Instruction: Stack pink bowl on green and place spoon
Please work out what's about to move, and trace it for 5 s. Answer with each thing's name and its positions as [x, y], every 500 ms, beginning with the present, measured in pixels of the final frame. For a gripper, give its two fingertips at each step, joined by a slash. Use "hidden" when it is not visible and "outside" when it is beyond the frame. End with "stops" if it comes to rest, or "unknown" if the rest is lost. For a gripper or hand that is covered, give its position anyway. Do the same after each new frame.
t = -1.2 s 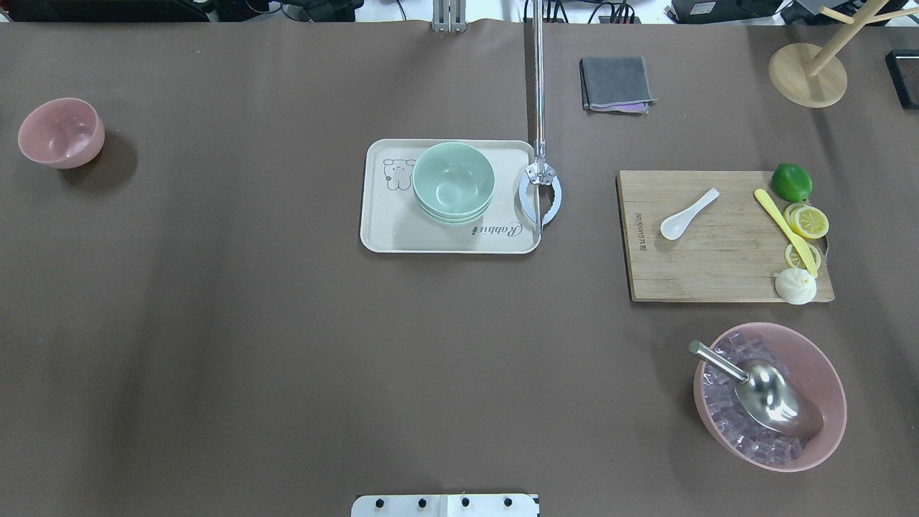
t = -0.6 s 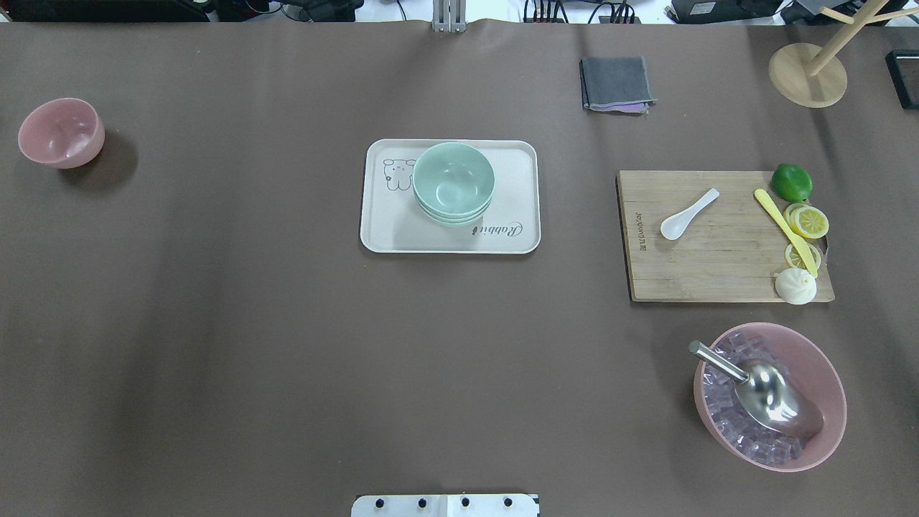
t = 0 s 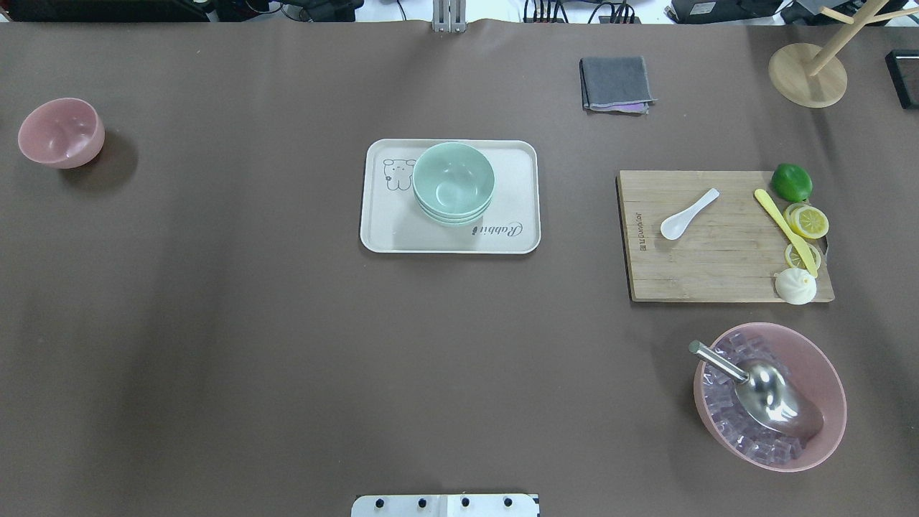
small pink bowl: [60, 132] [60, 132] [60, 132] [60, 132] [61, 132] [62, 132] [69, 133] [79, 133] [113, 106] [199, 91] [285, 106]
robot's left gripper: outside outside outside outside outside/[26, 145] outside/[36, 157] [11, 150]/[28, 154] [29, 151]/[32, 152] [72, 115]/[74, 115] [193, 105]/[196, 105] [353, 148]/[355, 148]
robot's right gripper: outside outside outside outside [874, 162]/outside [870, 163]/outside [869, 160]/outside [870, 159]/outside [872, 160]/outside stops

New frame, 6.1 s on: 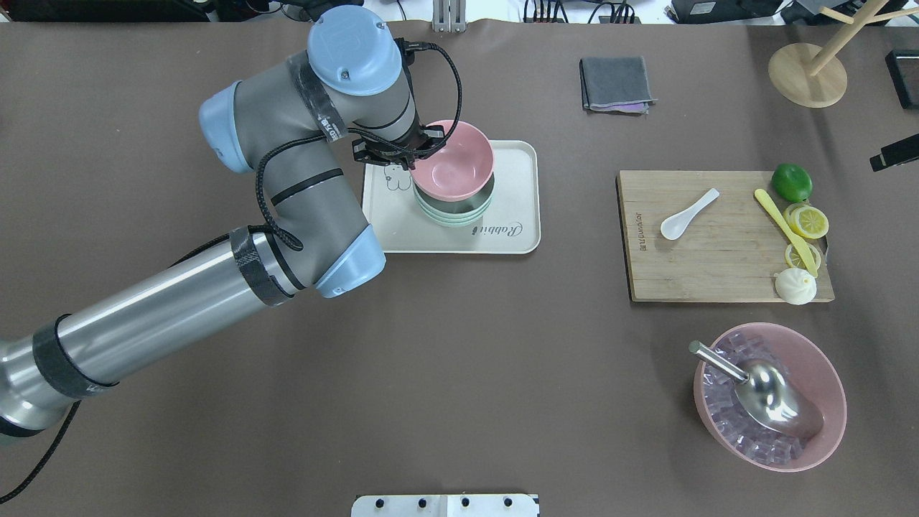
robot's left gripper: [408, 175]/[411, 175] [412, 184]/[415, 184] [414, 189]/[416, 188] [414, 191]/[417, 191] [416, 190]/[421, 189] [359, 168]/[406, 165] [172, 125]/[228, 138] outside outside outside outside
robot's right gripper: [876, 164]/outside [876, 164]/outside [876, 164]/outside [876, 164]/outside [876, 162]/outside [872, 158]/outside [838, 152]/[892, 151] [774, 173]/[829, 181] [718, 194]/[767, 213] [689, 195]/[728, 217] [691, 192]/[715, 207]

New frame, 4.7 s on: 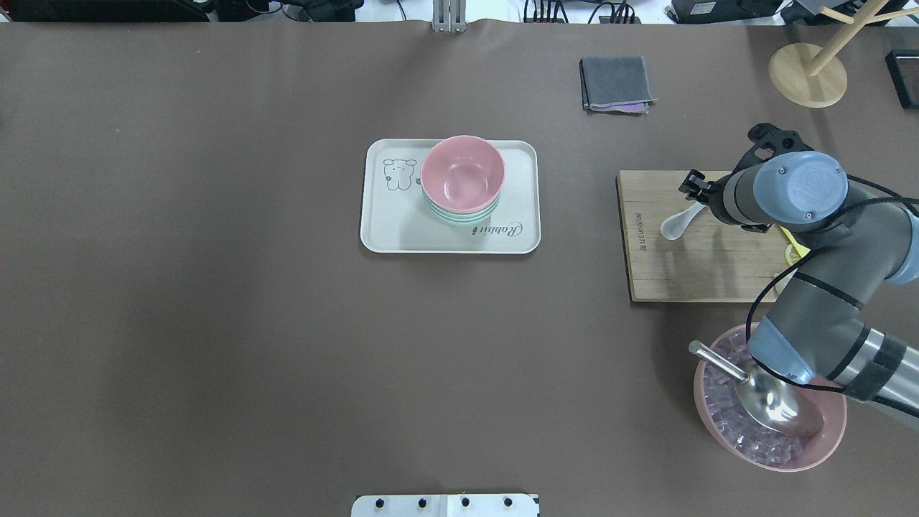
white soup spoon: [686, 215] [686, 215] [681, 215] [679, 213] [648, 202] [574, 177] [496, 188] [467, 200] [464, 192] [453, 176] [450, 171]
robot's right gripper: [690, 194]/[724, 214] [688, 190]/[712, 205] [690, 190]/[706, 200] [690, 186]/[698, 191] [664, 157]/[672, 163] [578, 142]/[586, 148] [497, 150]/[505, 156] [487, 166]/[496, 171] [485, 159]/[494, 164] [477, 140]/[485, 145] [471, 140]/[479, 145]

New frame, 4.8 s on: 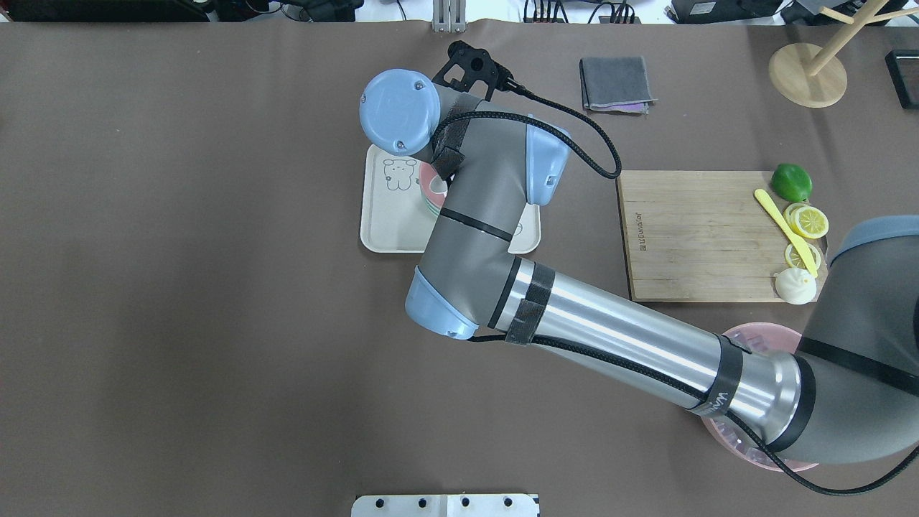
white soup spoon: [449, 171] [451, 172] [465, 169] stops
robot's right gripper: [470, 138]/[478, 144] [473, 143]/[482, 149] [449, 122]/[496, 147] [499, 98]/[552, 117] [627, 87]/[688, 94] [815, 104]/[879, 99] outside outside outside stops

